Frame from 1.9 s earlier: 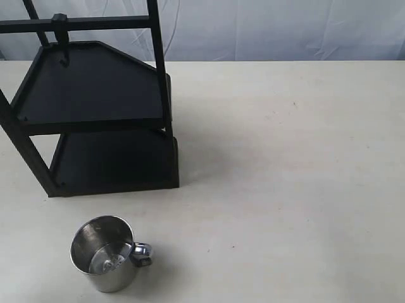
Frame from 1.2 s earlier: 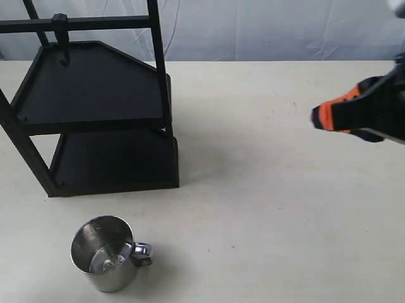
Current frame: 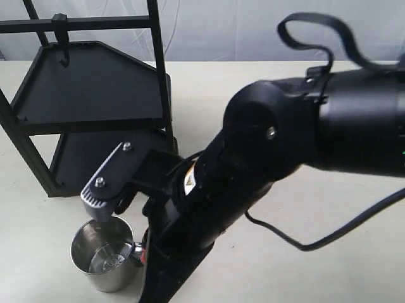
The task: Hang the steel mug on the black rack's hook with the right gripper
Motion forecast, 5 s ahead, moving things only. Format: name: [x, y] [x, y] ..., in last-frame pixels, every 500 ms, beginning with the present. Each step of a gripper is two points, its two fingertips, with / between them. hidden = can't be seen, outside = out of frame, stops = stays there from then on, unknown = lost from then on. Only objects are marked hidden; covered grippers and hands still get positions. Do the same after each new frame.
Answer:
steel mug: [108, 254] [104, 252] [102, 249] [103, 249] [103, 250] [106, 263] [77, 226] [43, 124] [30, 95] [40, 98] [53, 134]
robot's right gripper: [149, 268]/[149, 267] [133, 270]/[134, 270] [142, 240]/[142, 239] [108, 235]/[134, 211] [113, 246]/[139, 225] [123, 245]/[135, 236] [117, 223]/[119, 221] [73, 101]/[76, 100] [64, 88]/[67, 87] [64, 99]/[67, 97] [65, 103]/[67, 101]

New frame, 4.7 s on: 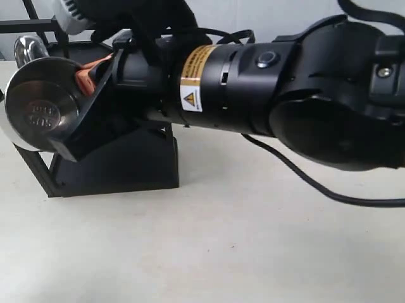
steel mug: [44, 100] [58, 157] [54, 134] [42, 131] [41, 110] [47, 108] [52, 115] [55, 123] [52, 115] [66, 95] [76, 96]
black rack with hook: [94, 102] [94, 102] [94, 102] [94, 102] [94, 102] [97, 100] [98, 99] [99, 98] [99, 98] [102, 97] [102, 97]
robot's right gripper: [78, 83]/[81, 80] [87, 131]/[90, 128] [89, 108]/[92, 106] [76, 125]/[79, 123] [80, 99]/[82, 99] [86, 97]/[88, 96] [88, 99]/[90, 98] [94, 118]/[95, 118] [91, 106]/[92, 106] [105, 87]/[106, 87] [109, 96]/[111, 95]

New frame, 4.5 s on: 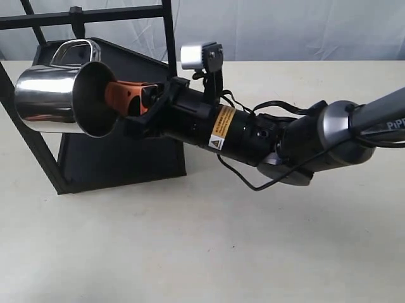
steel mug: [66, 95] [76, 96] [86, 96] [97, 97] stops
robot's right gripper: [105, 87]/[106, 87] [109, 96]/[111, 95] [103, 107]/[122, 100] [114, 95]/[133, 90] [130, 77]/[149, 73] [218, 62]/[218, 62] [335, 89]/[335, 88] [357, 125]/[357, 125] outside outside outside

